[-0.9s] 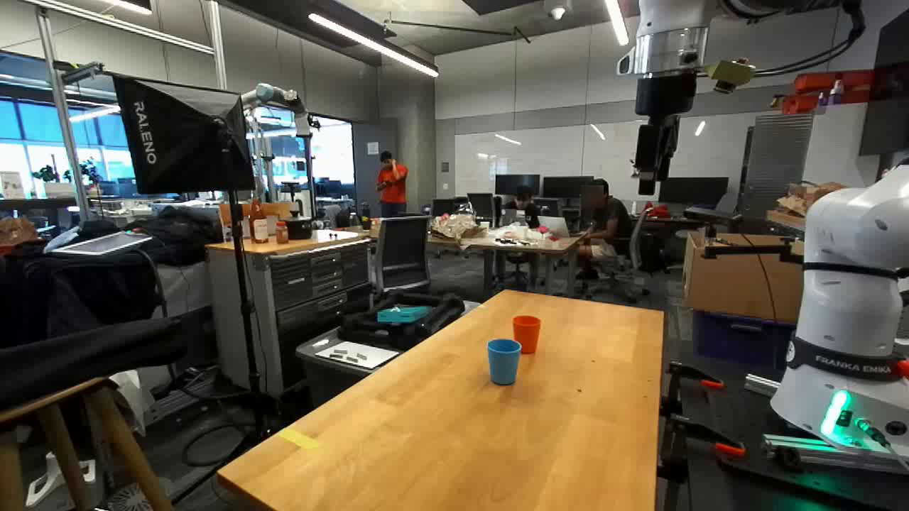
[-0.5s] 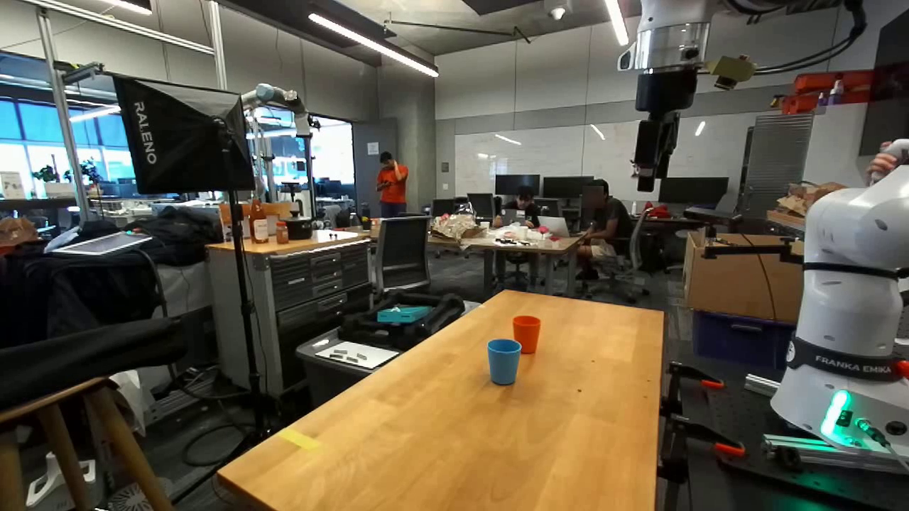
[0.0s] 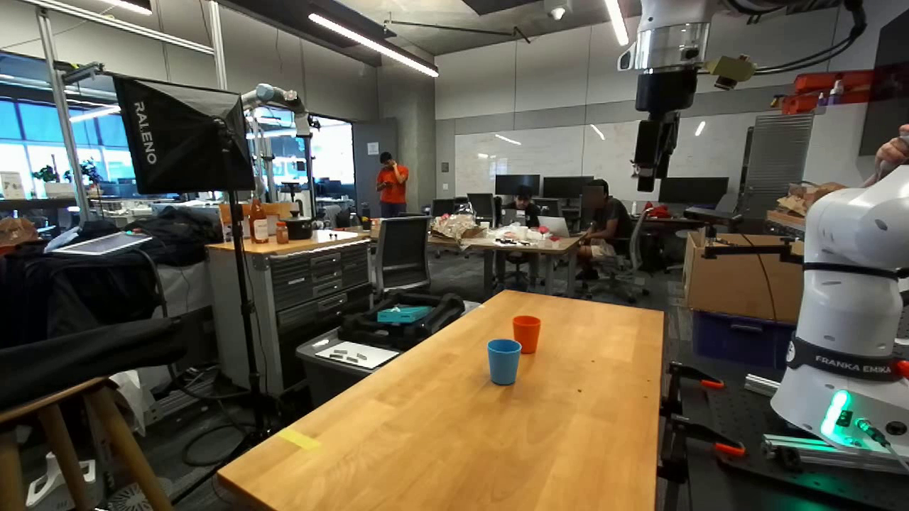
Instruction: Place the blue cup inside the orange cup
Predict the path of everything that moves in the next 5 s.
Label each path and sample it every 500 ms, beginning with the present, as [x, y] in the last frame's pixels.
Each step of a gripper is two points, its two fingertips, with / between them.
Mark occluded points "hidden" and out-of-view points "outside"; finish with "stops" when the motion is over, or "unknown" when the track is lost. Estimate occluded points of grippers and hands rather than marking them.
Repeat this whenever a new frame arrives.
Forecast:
blue cup: [504, 361] [504, 361] [504, 361] [504, 361] [504, 361] [504, 361] [504, 361] [504, 361] [504, 359] [502, 354] [490, 329]
gripper: [657, 177]/[644, 190] [640, 199]/[624, 213] [597, 269]/[573, 286] [562, 321]/[532, 336] [528, 340]/[496, 354] [514, 345]/[484, 363] [504, 343]/[475, 360] [507, 353]/[484, 368] [498, 361]/[491, 366] [494, 359]/[492, 360] [478, 334]/[476, 334]

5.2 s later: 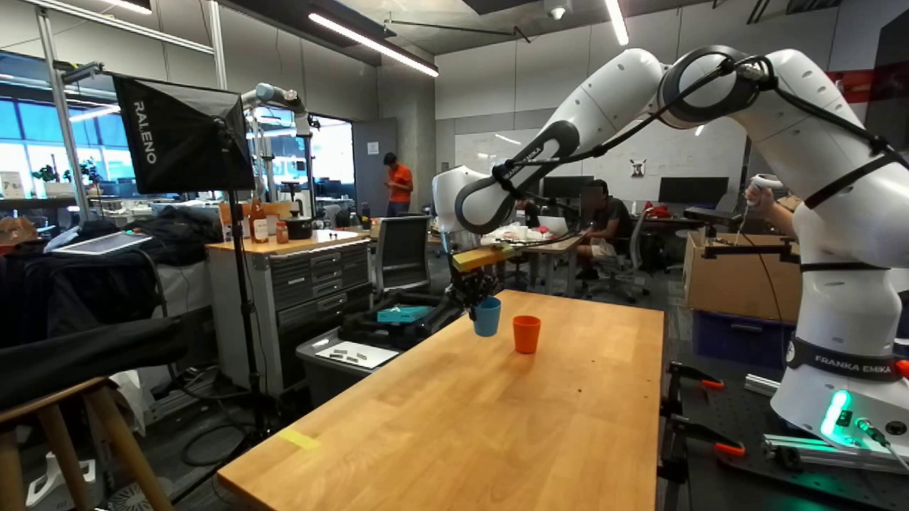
blue cup: [486, 317] [503, 290] [516, 288] [529, 288] [531, 302] [529, 314] [532, 325] stops
gripper: [476, 319]/[474, 320] [492, 292]/[491, 293] [517, 284]/[515, 285] [522, 288]/[520, 289] [522, 305]/[521, 306] [513, 314]/[512, 315] [515, 311]/[505, 315] [515, 293]/[489, 302] [512, 275]/[482, 286] [519, 269]/[494, 283] [520, 269]/[503, 283]

